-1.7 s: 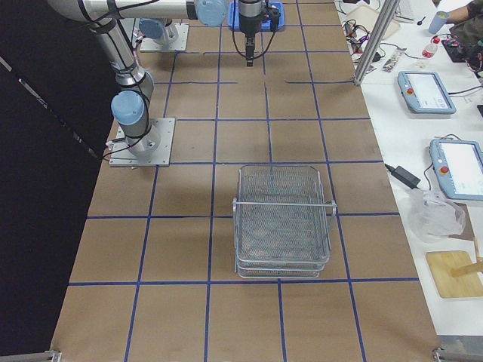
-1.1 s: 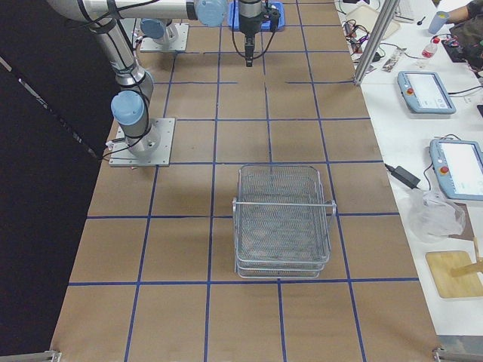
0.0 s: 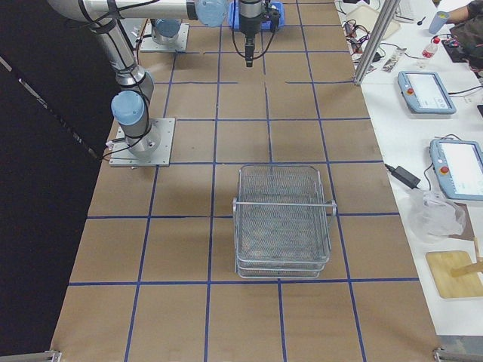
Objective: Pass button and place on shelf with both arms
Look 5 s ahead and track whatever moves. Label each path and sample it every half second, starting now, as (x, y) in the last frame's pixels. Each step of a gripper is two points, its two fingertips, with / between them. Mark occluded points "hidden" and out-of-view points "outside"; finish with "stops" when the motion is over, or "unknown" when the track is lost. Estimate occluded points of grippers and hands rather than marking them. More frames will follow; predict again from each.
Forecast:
left gripper: (249, 67)/(249, 63) (249, 67)/(249, 64) (249, 67)/(249, 64) (249, 68)/(249, 65) (248, 68)/(248, 65) (243, 60)/(239, 57) (244, 52)/(239, 48) (248, 44)/(243, 39) (256, 36)/(249, 33) (264, 29)/(255, 27) (272, 22)/(261, 22)

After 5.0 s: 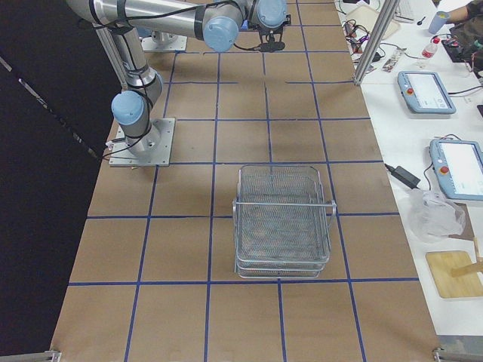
left gripper: (272, 22)/(260, 22) (273, 20)/(262, 20) (275, 18)/(264, 18) (274, 18)/(265, 18) (273, 17)/(266, 17) (272, 17)/(266, 17) (272, 17)/(266, 17) (272, 22)/(266, 22) (272, 58)/(266, 57) (271, 95)/(266, 93) (274, 129)/(270, 127)

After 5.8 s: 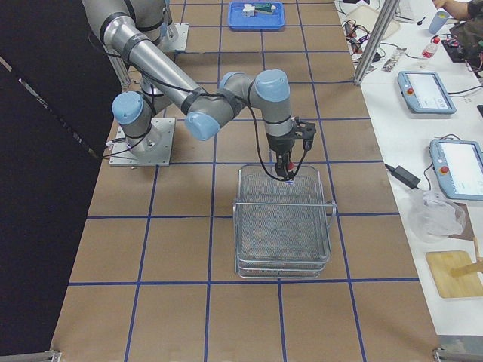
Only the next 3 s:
red push button: (290, 173) (292, 185) (295, 198) (296, 204) stops
left gripper: (288, 178)/(286, 174) (277, 174)/(276, 169) (267, 169)/(266, 164) (258, 147)/(257, 142) (250, 107)/(249, 103) (241, 70)/(241, 66) (239, 72)/(239, 69)

